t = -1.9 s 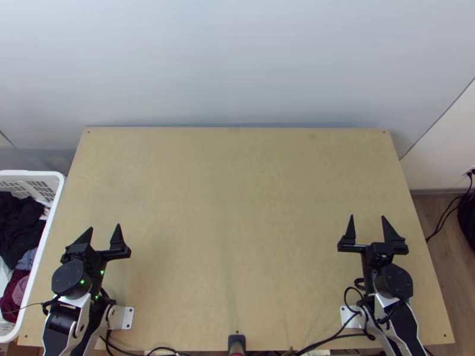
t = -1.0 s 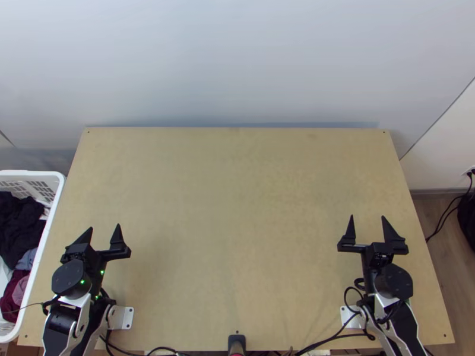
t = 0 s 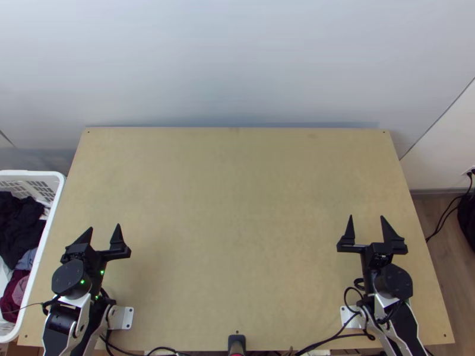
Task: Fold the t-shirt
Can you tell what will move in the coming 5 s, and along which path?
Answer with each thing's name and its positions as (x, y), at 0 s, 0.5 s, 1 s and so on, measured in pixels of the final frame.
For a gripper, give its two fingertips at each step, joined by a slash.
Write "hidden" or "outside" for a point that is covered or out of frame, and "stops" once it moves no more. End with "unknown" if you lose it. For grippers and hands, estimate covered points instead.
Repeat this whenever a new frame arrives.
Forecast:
robot's left gripper: (93, 227)/(121, 224) (93, 227)/(121, 224) (94, 228)/(122, 225) (88, 225)/(118, 223) (56, 211)/(88, 202) outside/(31, 184) outside outside/(2, 216) (2, 236)/(20, 220) (21, 227)/(21, 227) outside
robot's right gripper: (349, 215)/(382, 216) (367, 210)/(404, 214) (378, 188)/(418, 191) (363, 178)/(400, 182) (368, 183)/(405, 188) (369, 192)/(405, 198) (364, 193)/(400, 197) (363, 202)/(399, 204) (363, 210)/(399, 213) (363, 208)/(399, 211) (365, 192)/(402, 195)

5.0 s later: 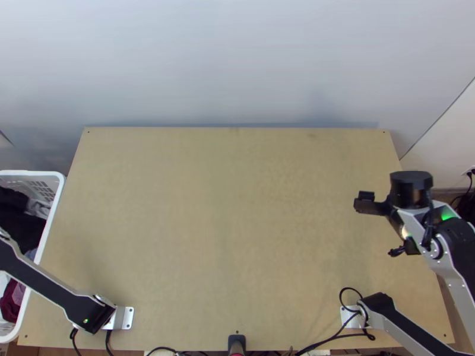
dark navy t-shirt: (15, 221) (24, 189) (86, 179) (135, 207) (159, 214) (210, 223) (221, 225) stops
robot's left gripper: outside outside (39, 116)/(39, 116) (162, 172)/(162, 172) (226, 201)/(226, 201) (301, 207)/(301, 207) (289, 195)/(315, 212) (230, 217)/(252, 236) (202, 242)/(222, 262) (201, 257)/(220, 277) (202, 268)/(221, 287)
robot's right gripper: (365, 192)/(402, 195) (375, 182)/(414, 187) (384, 190)/(424, 197) (389, 200)/(429, 208) (392, 200)/(432, 208) (383, 193)/(421, 201) (375, 194)/(407, 207) (368, 197)/(400, 209) (362, 202)/(393, 213) (358, 202)/(389, 211) (354, 202)/(385, 211)

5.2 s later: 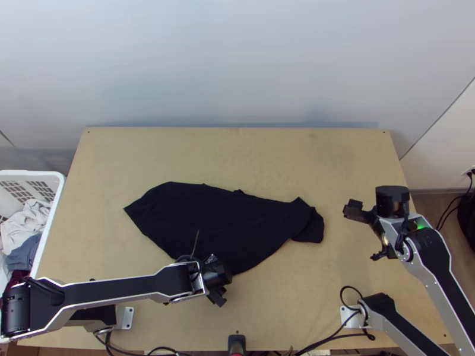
dark navy t-shirt: (221, 225) (221, 222) (221, 217) (222, 213) (222, 210) (220, 197) (218, 177) (215, 156) (222, 205) (225, 214) (220, 200)
robot's left gripper: (203, 269)/(219, 286) (210, 266)/(210, 266) (195, 219)/(195, 219) (172, 189)/(172, 189) (165, 184)/(166, 184) (144, 158)/(144, 158) (93, 105)/(93, 105) (21, 89)/(22, 89) (67, 152)/(67, 152) (124, 166)/(124, 166) (117, 132)/(117, 132)
robot's right gripper: (353, 202)/(384, 210) (343, 208)/(374, 213) (326, 218)/(354, 222) (311, 233)/(336, 234) (307, 230)/(317, 230) (333, 186)/(333, 186) (370, 129)/(371, 129) (436, 111)/(437, 111) (408, 160)/(409, 160) (343, 178)/(344, 178) (330, 139)/(330, 139)

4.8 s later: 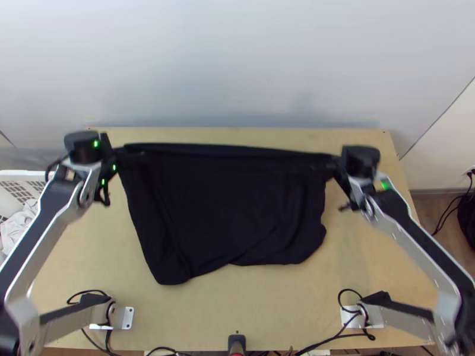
dark navy t-shirt: (223, 206) (214, 189) (204, 185) (202, 188) (202, 188) (202, 188) (202, 188) (202, 187) (202, 183) stops
robot's left gripper: (120, 146)/(121, 146) (116, 123)/(116, 123) (110, 130)/(131, 121) (122, 150)/(145, 143) (144, 209)/(168, 214) (158, 221)/(180, 229) (168, 227)/(187, 234) (176, 226)/(176, 226) (142, 175)/(142, 175) (119, 157)/(119, 157) (117, 160)/(117, 160)
robot's right gripper: (335, 155)/(335, 155) (319, 129)/(320, 129) (302, 130)/(325, 133) (299, 132)/(326, 136) (306, 152)/(334, 154) (308, 165)/(337, 167) (307, 171)/(335, 173) (300, 181)/(328, 181) (273, 211)/(298, 207) (244, 227)/(267, 219) (239, 218)/(254, 213)

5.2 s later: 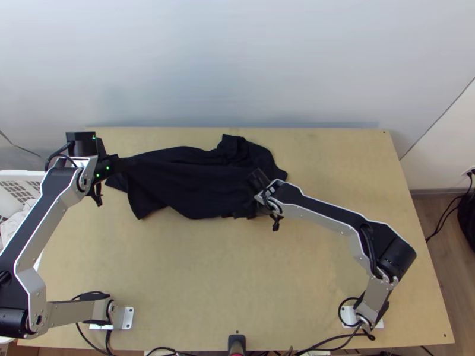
dark navy t-shirt: (201, 181) (200, 178) (201, 177) (201, 177) (200, 177) (203, 173) (204, 156) (201, 137) (213, 132) (223, 158) (232, 184)
robot's left gripper: (118, 161)/(118, 161) (118, 167)/(118, 166) (122, 192)/(142, 188) (136, 220)/(156, 220) (144, 222)/(160, 223) (153, 210)/(153, 210) (117, 139)/(117, 139) (66, 78)/(66, 78) outside outside (56, 115)/(56, 115)
robot's right gripper: (247, 211)/(251, 210) (265, 197)/(265, 197) (273, 185)/(274, 185) (274, 180)/(275, 180) (276, 181)/(276, 181) (279, 181)/(279, 181) (294, 150)/(294, 150) (340, 97)/(341, 97) (418, 73)/(419, 73) (474, 84)/outside (404, 125)/(405, 125)

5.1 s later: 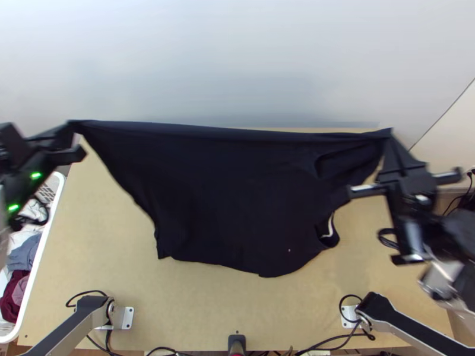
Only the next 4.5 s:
robot's left gripper: (73, 121)/(73, 121) (116, 132)/(116, 132) (124, 124)/(124, 124) (132, 123)/(132, 123) (137, 125)/(137, 125) (131, 133)/(149, 127) (127, 147)/(149, 139) (122, 200)/(148, 196) (134, 240)/(158, 238) (144, 245)/(165, 243)
robot's right gripper: (386, 130)/(387, 130) (339, 125)/(340, 125) (325, 114)/(325, 114) (312, 117)/(313, 117) (304, 118)/(305, 118) (290, 122)/(309, 122) (297, 125)/(324, 125) (318, 147)/(348, 147) (331, 172)/(364, 171) (324, 183)/(356, 181)

